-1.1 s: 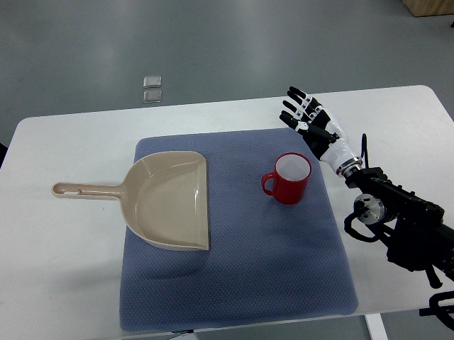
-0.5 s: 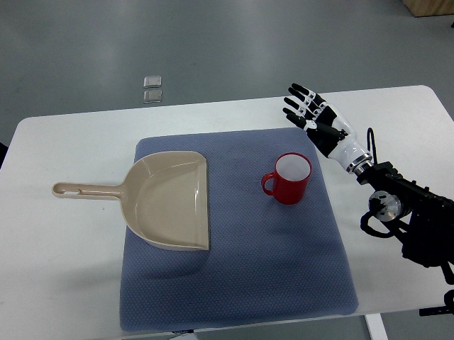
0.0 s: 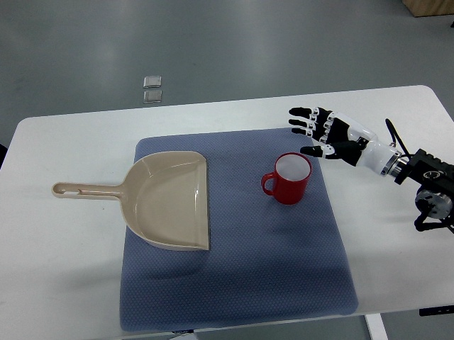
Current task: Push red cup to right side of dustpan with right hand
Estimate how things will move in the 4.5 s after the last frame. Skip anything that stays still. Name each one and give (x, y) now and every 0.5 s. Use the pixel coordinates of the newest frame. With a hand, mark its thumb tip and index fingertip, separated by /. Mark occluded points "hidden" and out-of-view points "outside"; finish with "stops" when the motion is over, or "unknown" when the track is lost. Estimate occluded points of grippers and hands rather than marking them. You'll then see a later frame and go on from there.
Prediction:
red cup: (289, 178) (289, 178) (289, 178) (289, 179) (282, 181) (260, 185) (237, 190) (223, 195) (231, 194) (233, 195)
black and white robot hand: (301, 150)/(289, 111) (301, 178)/(287, 137) (294, 189)/(284, 148) (283, 191)/(275, 151) (268, 193)/(262, 153) (246, 195)/(242, 155) (225, 201)/(221, 159) (211, 206)/(206, 163) (220, 196)/(215, 154) (243, 172)/(238, 132)

